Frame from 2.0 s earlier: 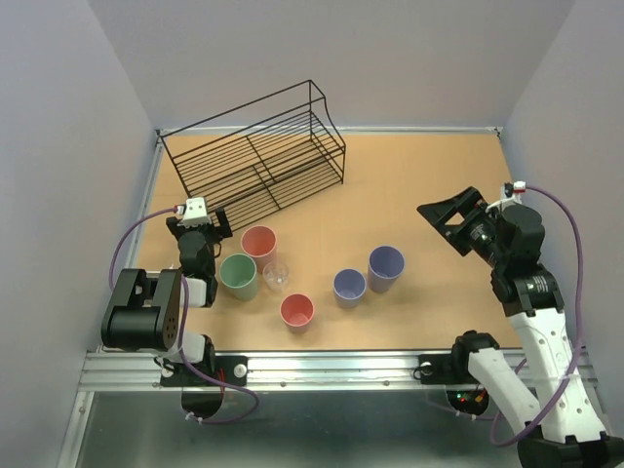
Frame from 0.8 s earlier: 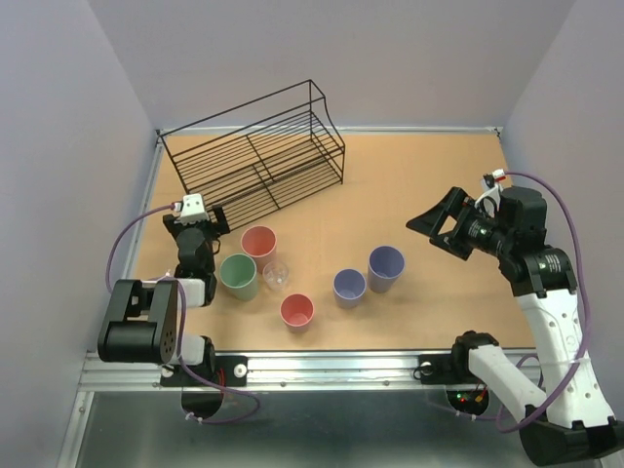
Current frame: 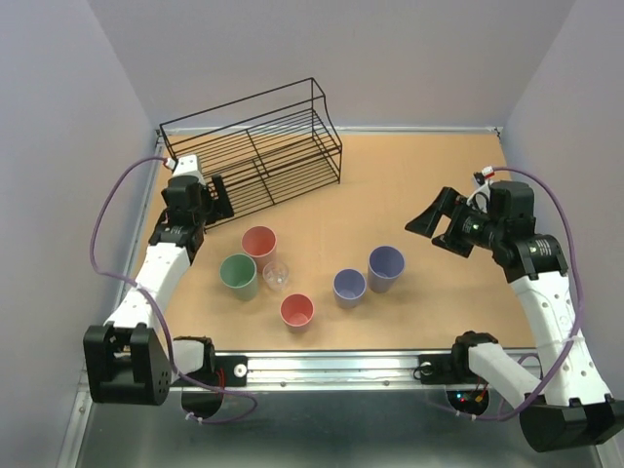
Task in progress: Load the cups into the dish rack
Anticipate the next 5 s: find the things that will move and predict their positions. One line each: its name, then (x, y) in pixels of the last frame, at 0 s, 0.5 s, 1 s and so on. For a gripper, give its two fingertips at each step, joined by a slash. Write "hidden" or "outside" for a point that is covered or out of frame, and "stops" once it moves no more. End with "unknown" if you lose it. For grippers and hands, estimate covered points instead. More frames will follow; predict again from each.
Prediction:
tall purple cup: (385, 268) (385, 268) (386, 262) (387, 253) (368, 199) (334, 132) (337, 125) (336, 128) (339, 127) (327, 125) (270, 91)
robot's left gripper: (195, 210)/(226, 202) (217, 219)/(251, 214) (223, 220)/(257, 215) (221, 217)/(256, 213) (239, 167)/(274, 165) (296, 147)/(314, 151) (298, 126)/(308, 133) (303, 115)/(309, 123) (316, 113)/(321, 120) (319, 111)/(325, 116) (236, 59)/(251, 56)
robot's right gripper: (407, 225)/(430, 239) (401, 254)/(425, 266) (387, 264)/(409, 271) (396, 270)/(396, 270) (399, 187)/(399, 187) (344, 143)/(344, 143) (346, 132)/(346, 132) (341, 137)/(341, 138) (341, 139)/(341, 139) (340, 143)/(340, 144) (350, 150)/(339, 169)

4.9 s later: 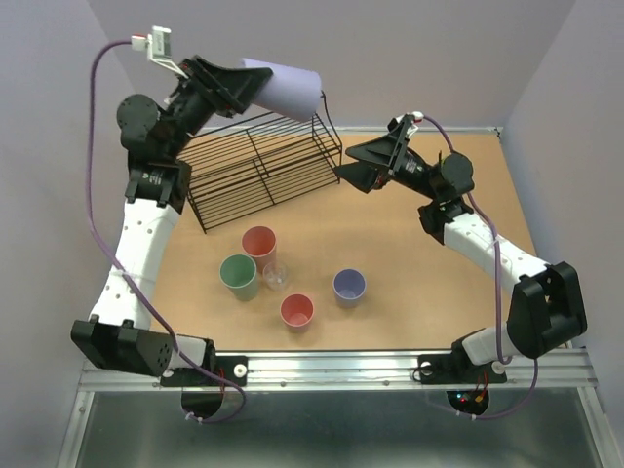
tall purple cup: (281, 90) (229, 97) (217, 101) (216, 97) (231, 86) (233, 159) (209, 172) (199, 167) (199, 165) (201, 167) (201, 170)
robot's left gripper: (257, 69)/(270, 68) (205, 78)/(226, 71) (196, 84)/(218, 78) (192, 83)/(210, 74) (209, 64)/(229, 60) (215, 138)/(241, 134) (189, 154)/(215, 148) (173, 156)/(199, 146) (173, 151)/(199, 141) (176, 154)/(202, 144) (178, 161)/(203, 152)
robot's right gripper: (347, 146)/(335, 165) (353, 163)/(350, 185) (352, 166)/(353, 189) (352, 168)/(353, 192) (353, 168)/(354, 191) (352, 166)/(353, 189) (348, 169)/(349, 192) stops

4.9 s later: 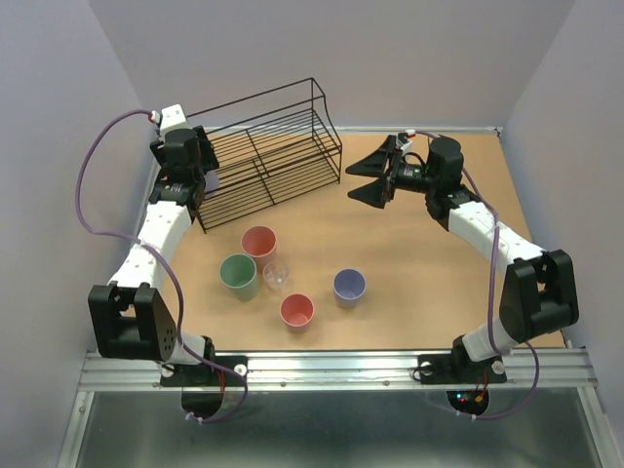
tall pink cup: (259, 249) (259, 249) (259, 249) (259, 249) (259, 249) (261, 248) (272, 241) (292, 214) (307, 135) (311, 110) (313, 102)
robot's left gripper: (178, 162)/(203, 153) (178, 160)/(204, 152) (171, 165)/(204, 155) (145, 148)/(180, 134) (144, 145)/(179, 128) (153, 169)/(188, 153) (154, 174)/(189, 158) (159, 173)/(193, 157) (186, 125)/(214, 111) (257, 104)/(269, 97) (271, 92)/(278, 91)
robot's right gripper: (345, 171)/(347, 194) (345, 171)/(347, 194) (345, 171)/(347, 194) (338, 177)/(344, 200) (282, 204)/(305, 212) (273, 244)/(295, 242) (282, 243)/(286, 242) (300, 226)/(300, 226) (331, 140)/(331, 140) (321, 116)/(321, 116) (323, 115)/(323, 115)

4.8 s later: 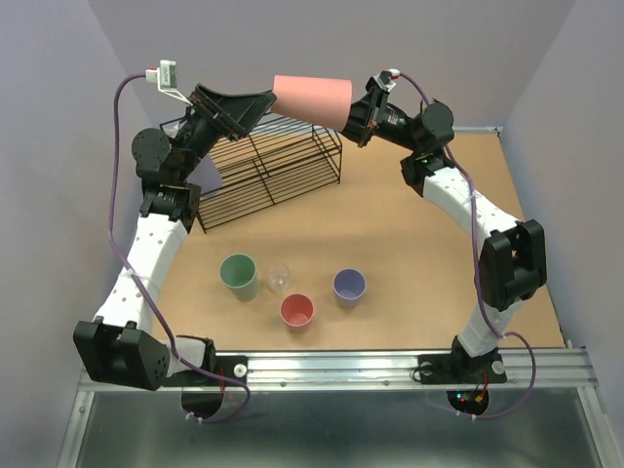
tall pink cup: (312, 101) (314, 103) (316, 104) (303, 102) (267, 97) (264, 138) (250, 146) (243, 154) (235, 156) stops
robot's left gripper: (264, 94)/(273, 92) (280, 95)/(286, 93) (287, 92)/(290, 91) (282, 84)/(290, 84) (240, 82)/(259, 79) (246, 115)/(271, 115) (236, 127)/(262, 128) (227, 135)/(252, 136) (219, 137)/(244, 138) (222, 142)/(248, 144) (214, 144)/(248, 146)
robot's right gripper: (323, 114)/(323, 114) (322, 116)/(322, 116) (323, 115)/(323, 115) (324, 122)/(320, 133) (336, 150)/(333, 162) (339, 153)/(336, 163) (338, 157)/(336, 166) (337, 159)/(336, 167) stops

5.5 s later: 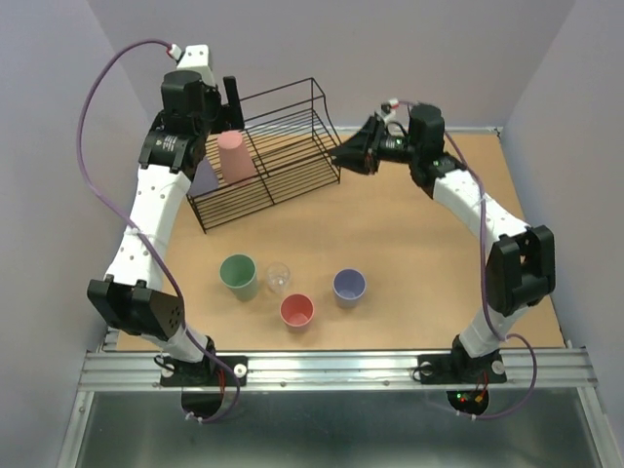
tall green cup: (239, 276) (239, 276) (239, 276) (239, 276) (241, 272) (273, 215) (328, 117) (345, 84) (344, 83) (342, 85) (339, 89)
robot's left gripper: (200, 112)/(238, 110) (185, 126)/(224, 120) (177, 152)/(216, 144) (173, 167)/(212, 158) (172, 167)/(211, 158) (171, 140)/(211, 131) (241, 69)/(269, 65) (291, 72)/(291, 70) (305, 80)/(300, 80) (316, 73)/(314, 76) (320, 74)/(319, 75)
robot's right gripper: (329, 154)/(330, 162) (258, 222)/(273, 224) (256, 268)/(272, 266) (246, 265)/(262, 263) (253, 267)/(256, 266) (272, 240)/(272, 240) (349, 121)/(349, 121) (359, 99)/(359, 99) (353, 101)/(353, 101) (350, 103)/(350, 103) (348, 104)/(347, 106)

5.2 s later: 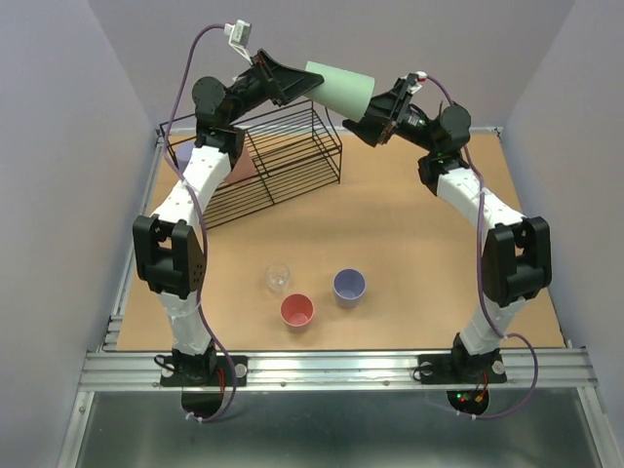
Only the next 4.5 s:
tall green cup: (338, 90) (305, 87) (286, 113) (276, 136) (271, 145) (269, 145) stops
robot's left gripper: (317, 74)/(320, 75) (262, 42)/(283, 43) (269, 90)/(296, 91) (262, 116)/(287, 117) (255, 128)/(280, 130) (249, 132)/(275, 134) (242, 115)/(274, 116) (237, 102)/(271, 103) (244, 98)/(281, 97) (256, 138)/(290, 137)
robot's right gripper: (351, 103)/(344, 119) (366, 142)/(364, 163) (366, 150)/(366, 170) (366, 152)/(366, 172) (365, 153)/(366, 173) (365, 153)/(366, 174) (365, 154)/(365, 174) (363, 157)/(364, 177) (338, 203)/(359, 212) (354, 263)/(379, 265)

